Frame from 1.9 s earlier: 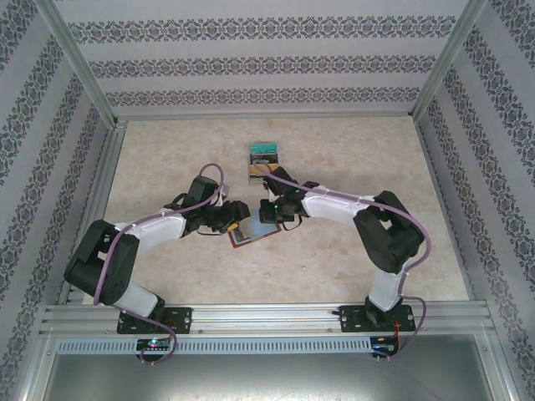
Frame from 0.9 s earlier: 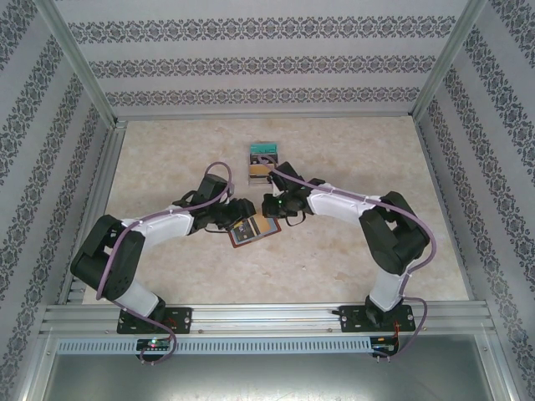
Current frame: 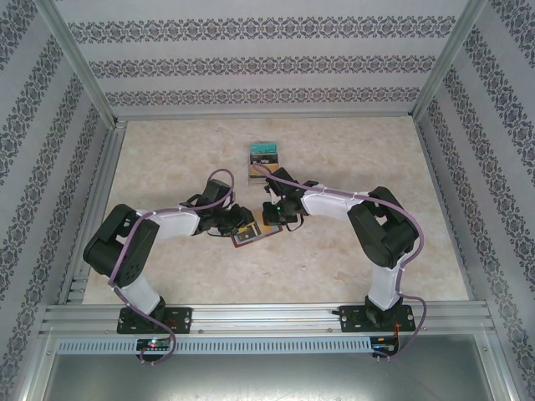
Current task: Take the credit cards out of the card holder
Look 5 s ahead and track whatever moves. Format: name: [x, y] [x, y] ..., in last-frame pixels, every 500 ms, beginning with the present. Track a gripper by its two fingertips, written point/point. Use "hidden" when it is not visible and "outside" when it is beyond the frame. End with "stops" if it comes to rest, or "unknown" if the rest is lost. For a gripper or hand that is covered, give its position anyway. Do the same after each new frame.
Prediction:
gold credit card: [258, 223] [258, 223] [255, 223] [250, 223] [239, 218] [237, 187] [256, 176] [267, 170] hidden hidden hidden
robot's left gripper: [251, 225]/[256, 220] [254, 225]/[257, 222] [255, 223]/[255, 223] [246, 223]/[246, 223] [235, 221]/[235, 220] [235, 181]/[235, 181] [252, 162]/[252, 162] [262, 167]/[262, 168] [265, 165]/[265, 165] stops
robot's right gripper: [265, 224]/[267, 223] [265, 224]/[267, 224] [265, 224]/[267, 224] [265, 224]/[266, 224] [265, 219]/[269, 219] [287, 181]/[305, 181] [318, 176]/[347, 179] [331, 179]/[360, 184] [330, 181]/[359, 186] stops

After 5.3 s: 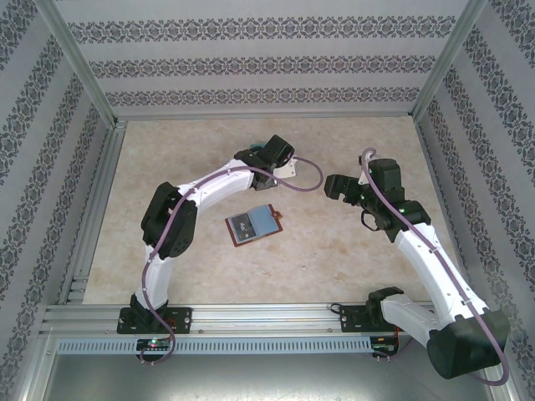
robot's left gripper: [267, 170]/[267, 171] [266, 172]/[266, 172] [267, 172]/[267, 172] [267, 166]/[268, 171] [259, 149]/[269, 163] [216, 165]/[246, 177] [214, 210]/[222, 209] [231, 223]/[231, 223] [236, 228]/[237, 227] stops
robot's right gripper: [328, 184]/[356, 188] [328, 184]/[356, 188] [329, 186]/[357, 191] [328, 187]/[355, 192] [322, 189]/[348, 194] [286, 196]/[311, 195] [262, 205]/[274, 204] [252, 212]/[257, 212] [249, 219]/[252, 220] [250, 225]/[254, 225] [250, 227]/[255, 228]

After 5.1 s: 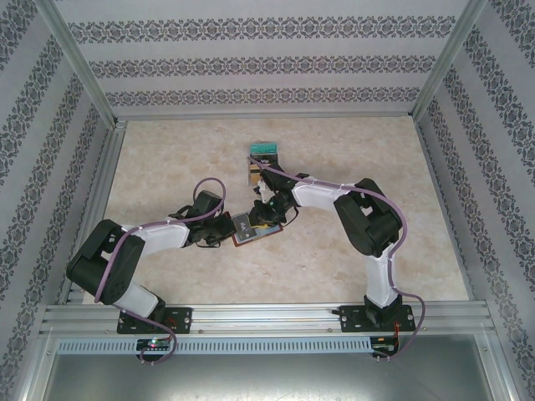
black credit card: [243, 227] [244, 227] [244, 227] [245, 226] [245, 226] [246, 225] [248, 225] [248, 224] [261, 218] [272, 198] [271, 160]
robot's left gripper: [237, 230]/[237, 230] [237, 230]/[237, 230] [238, 229]/[238, 229] [239, 229]/[239, 229] [239, 229]/[239, 229] [239, 229]/[239, 228] [240, 228]/[240, 228] [240, 228]/[240, 228] [240, 228]/[240, 228] [238, 229]/[238, 229] [214, 210]/[235, 202]
robot's right gripper: [250, 228]/[255, 228] [252, 228]/[252, 228] [256, 226]/[256, 227] [253, 226]/[257, 227] [252, 228]/[255, 228] [257, 226]/[257, 226] [255, 224]/[260, 226] [255, 225]/[255, 225] [268, 219]/[269, 220] [279, 207]/[279, 207] [275, 161]/[276, 160]

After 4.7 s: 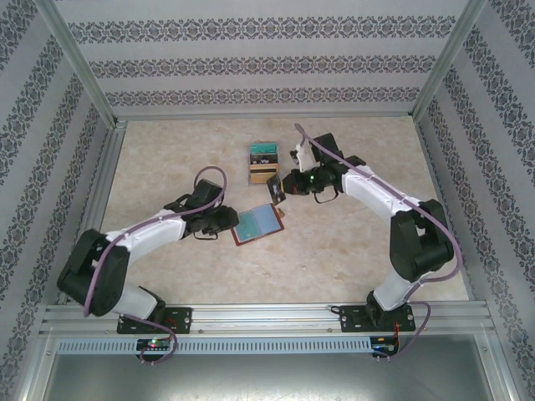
black credit card: [276, 189] [270, 156] hidden hidden hidden hidden hidden hidden hidden [264, 160] [264, 160]
robot's left gripper: [230, 223]/[238, 220] [202, 211]/[227, 201] [183, 220]/[210, 209] [179, 224]/[207, 214] [180, 225]/[208, 215] [180, 225]/[208, 215] [179, 225]/[207, 214] [180, 226]/[208, 216] [198, 229]/[222, 218] [218, 232]/[236, 220] [224, 232]/[240, 222]
robot's right gripper: [281, 191]/[281, 191] [268, 159]/[268, 158] [266, 160]/[266, 160] [265, 164]/[265, 163] [264, 164]/[264, 163] [267, 161]/[267, 160] [266, 160]/[267, 155] [270, 157]/[272, 150] [270, 160]/[276, 151] [275, 213]/[278, 211] [272, 224]/[273, 223]

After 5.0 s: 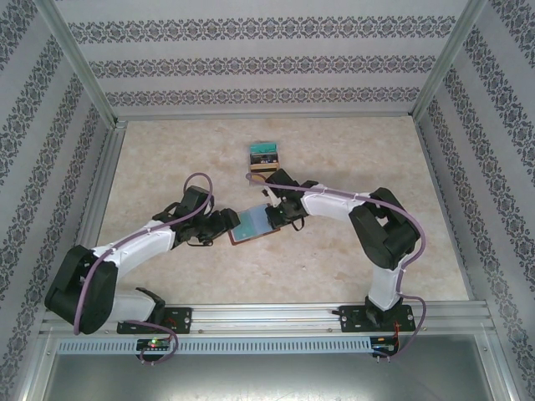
robot's right gripper: [272, 224]/[274, 223] [263, 231]/[265, 230] stops

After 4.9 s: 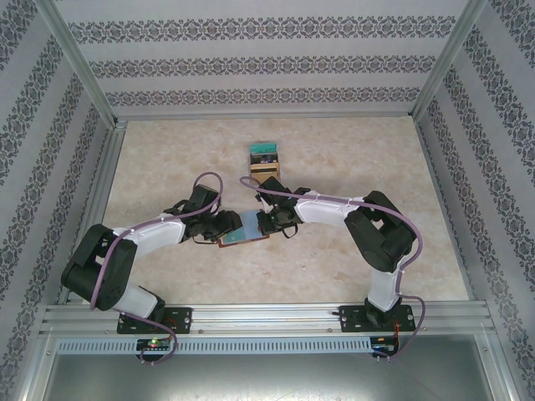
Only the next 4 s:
robot's left gripper: [231, 230]/[242, 224] [225, 225]/[236, 219] [212, 225]/[223, 219] [211, 227]/[222, 220] [212, 229]/[224, 222] [222, 233]/[231, 226] stops
robot's right gripper: [262, 231]/[264, 231] [263, 232]/[264, 231] [237, 228]/[238, 227] [238, 233]/[239, 232] stops

